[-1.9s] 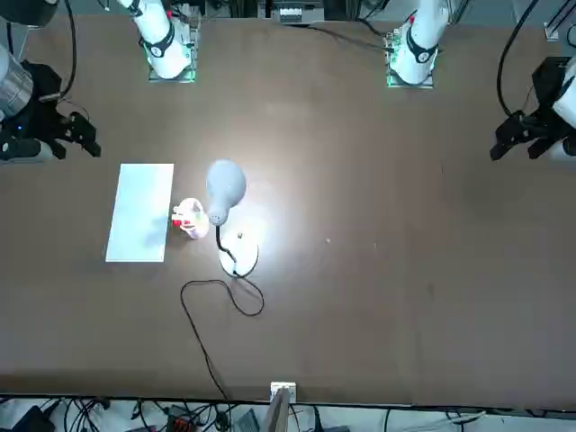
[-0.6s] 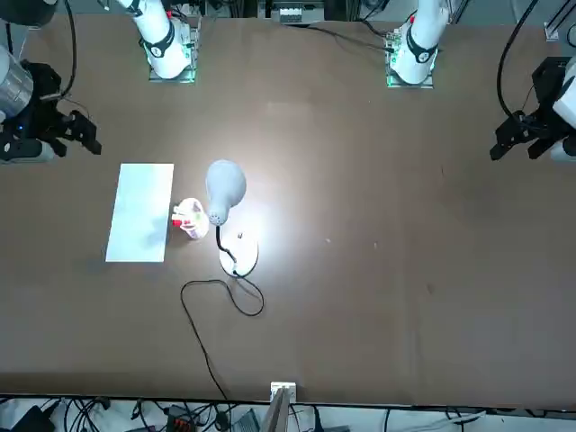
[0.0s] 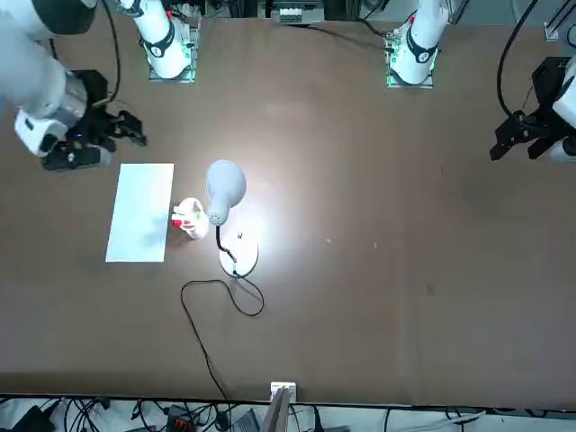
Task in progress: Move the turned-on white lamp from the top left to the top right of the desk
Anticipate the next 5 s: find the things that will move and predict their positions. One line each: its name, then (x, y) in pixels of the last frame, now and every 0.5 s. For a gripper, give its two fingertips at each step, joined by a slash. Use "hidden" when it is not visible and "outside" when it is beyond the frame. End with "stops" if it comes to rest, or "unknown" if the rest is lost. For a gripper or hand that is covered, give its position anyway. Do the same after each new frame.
white gooseneck desk lamp: (231, 217) (231, 217) (231, 217) (231, 217) (231, 217) (231, 217) (231, 218) (228, 224) (186, 246) (107, 266) (63, 261)
left gripper: (144, 145)/(112, 151) (198, 152)/(167, 157) (218, 177)/(186, 178) (230, 194)/(197, 192) (232, 203)/(200, 201) (234, 212)/(203, 209) (235, 221)/(204, 218) (227, 228)/(197, 224) (173, 253)/(144, 245) (74, 280)/(48, 267) (24, 286)/(3, 270)

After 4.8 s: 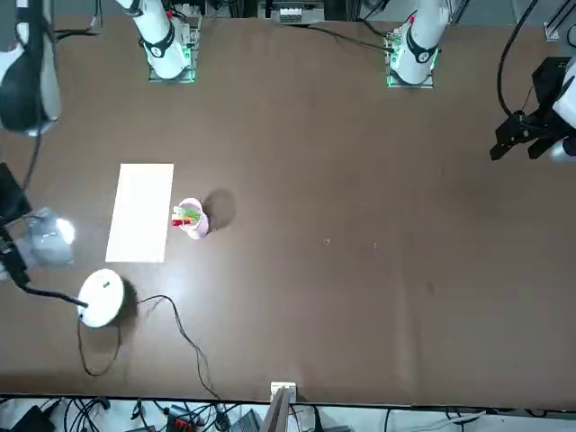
white gooseneck desk lamp: (68, 266) (57, 256) (46, 247) (47, 247) (49, 248) (51, 246) (54, 244) stops
left gripper: (24, 286)/(3, 270) outside outside outside (4, 270)/(0, 247) (6, 269)/(0, 247) (10, 268)/(0, 247) (9, 267)/(0, 241) outside outside outside

